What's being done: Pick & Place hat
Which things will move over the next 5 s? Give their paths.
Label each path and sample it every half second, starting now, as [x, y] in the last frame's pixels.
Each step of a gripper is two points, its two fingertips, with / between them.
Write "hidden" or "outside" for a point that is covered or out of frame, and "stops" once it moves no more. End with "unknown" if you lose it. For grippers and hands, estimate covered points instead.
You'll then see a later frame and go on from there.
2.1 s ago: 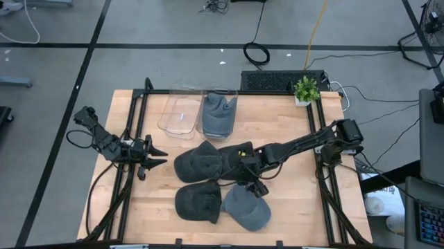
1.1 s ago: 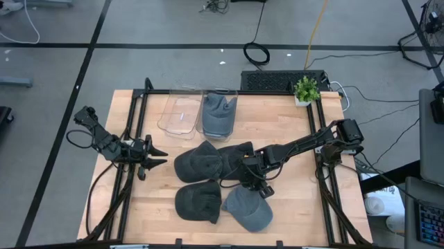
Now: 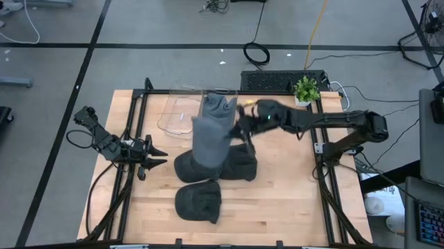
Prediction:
blue-gray baseball cap: [211, 142] [214, 128] [217, 115] stops
robot's right gripper: [223, 138]/[223, 138] [222, 104]/[222, 104] [220, 111]/[220, 111] [220, 107]/[220, 107] [222, 102]/[222, 102] [223, 117]/[223, 117] [225, 116]/[225, 114] [225, 106]/[229, 93] [231, 115]/[231, 114] [230, 107]/[230, 107] [229, 112]/[229, 112]

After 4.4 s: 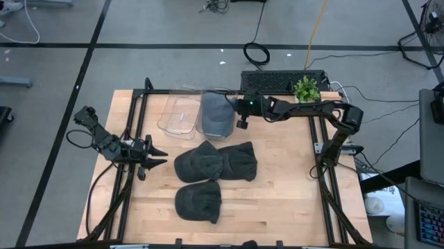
robot's right gripper: [233, 108]/[233, 108] [229, 112]/[229, 112] [228, 107]/[228, 107] [218, 116]/[218, 116] [220, 121]/[220, 121] [219, 114]/[219, 114] [230, 124]/[230, 124] [251, 165]/[249, 157] [263, 172]/[261, 159] [254, 170]/[252, 159] [248, 151]/[249, 142]

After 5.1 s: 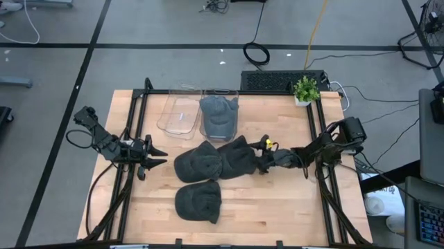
dark gray baseball cap: [234, 159] [230, 159] [230, 159] [241, 147] [240, 148] [238, 159] [233, 168] [236, 173] [238, 177] [237, 180] [229, 180]
robot's left gripper: [168, 155]/[167, 161] [168, 155]/[167, 161] [168, 155]/[167, 161] [167, 155]/[166, 160] [166, 145]/[165, 150] [172, 144]/[172, 146] [196, 155]/[194, 158] [220, 168]/[217, 176] [220, 169]/[217, 175] [221, 168]/[218, 174] [223, 181]/[218, 187]
robot's right gripper: [246, 155]/[246, 146] [235, 152]/[237, 144] [236, 155]/[236, 151] [246, 139]/[246, 139] [248, 144]/[248, 144] [249, 150]/[249, 150] [238, 156]/[238, 156] [239, 162]/[239, 162] [242, 164]/[242, 164] [239, 162]/[239, 162] [232, 157]/[232, 157]

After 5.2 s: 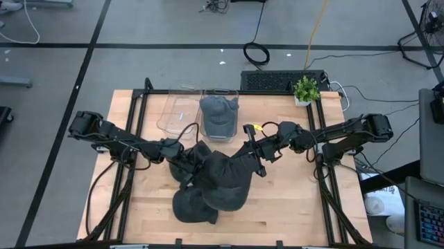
dark gray baseball cap: [226, 181] [219, 168] [191, 131] [170, 107] [172, 105] [176, 111] [179, 116] stops
robot's left gripper: [221, 183]/[217, 188] [215, 179]/[215, 180] [191, 144]/[191, 145] [168, 118]/[168, 118] [175, 112]/[175, 112] [180, 122]/[180, 122] [179, 126]/[179, 126] [170, 122]/[177, 126] [164, 121]/[176, 126] [154, 108]/[168, 114] [151, 107]/[166, 113]
robot's right gripper: [232, 157]/[232, 157] [228, 147]/[228, 139] [232, 147]/[234, 132] stops

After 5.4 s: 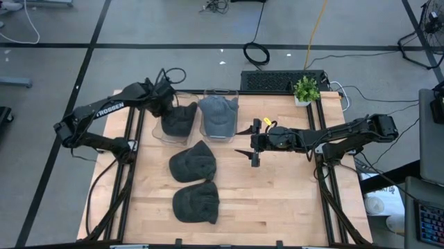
dark gray baseball cap: [194, 163] [194, 164] [194, 165] [194, 165] [193, 165] [191, 165] [200, 169] [213, 175] [225, 181] [234, 159] [239, 164]
dark gray baseball cap: [196, 203] [196, 203] [196, 203] [196, 203] [196, 204] [195, 205] [198, 208] [201, 212] [205, 215] stops
robot's left gripper: [162, 113]/[170, 119] [164, 121]/[165, 121] [167, 118]/[167, 118] [175, 110]/[181, 112] [176, 110]/[185, 114] [177, 111]/[186, 115] [178, 112]/[186, 116] [178, 111]/[187, 115] [185, 122]/[192, 126] [208, 134]/[210, 137] [224, 150]/[224, 153]
robot's right gripper: [235, 149]/[236, 135] [235, 149]/[236, 135] [235, 149]/[236, 135] [226, 165]/[223, 151] [216, 170]/[213, 159] [207, 160]/[207, 151] [205, 172]/[203, 165] [202, 162]/[202, 162] [221, 173]/[221, 173] [237, 153]/[237, 153] [238, 145]/[238, 145]

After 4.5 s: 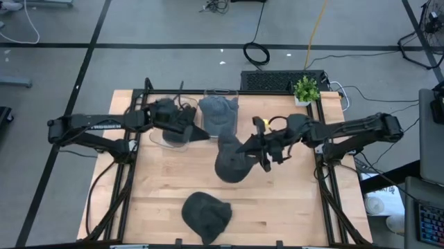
dark gray baseball cap: [234, 159] [239, 164] [241, 169] [240, 163] [240, 157] [235, 156] [229, 157] [228, 155] [230, 151] [233, 145] [234, 144]
robot's left gripper: [208, 134]/[210, 137] [224, 150]/[224, 153] [225, 166]/[219, 171] [223, 177]/[215, 184] [226, 166]/[219, 172] [225, 164]/[217, 169] [226, 159]/[217, 164] [224, 164]/[214, 169] [226, 156]/[217, 160] [228, 152]/[221, 156] [229, 152]/[222, 156]
robot's right gripper: [237, 153]/[237, 153] [238, 145]/[238, 145] [241, 141]/[241, 141] [237, 133]/[237, 133] [237, 134]/[237, 134] [237, 130]/[237, 130] [235, 135]/[235, 135] [238, 126]/[238, 126] [245, 130]/[245, 130] [251, 128]/[251, 128] [252, 127]/[252, 127]

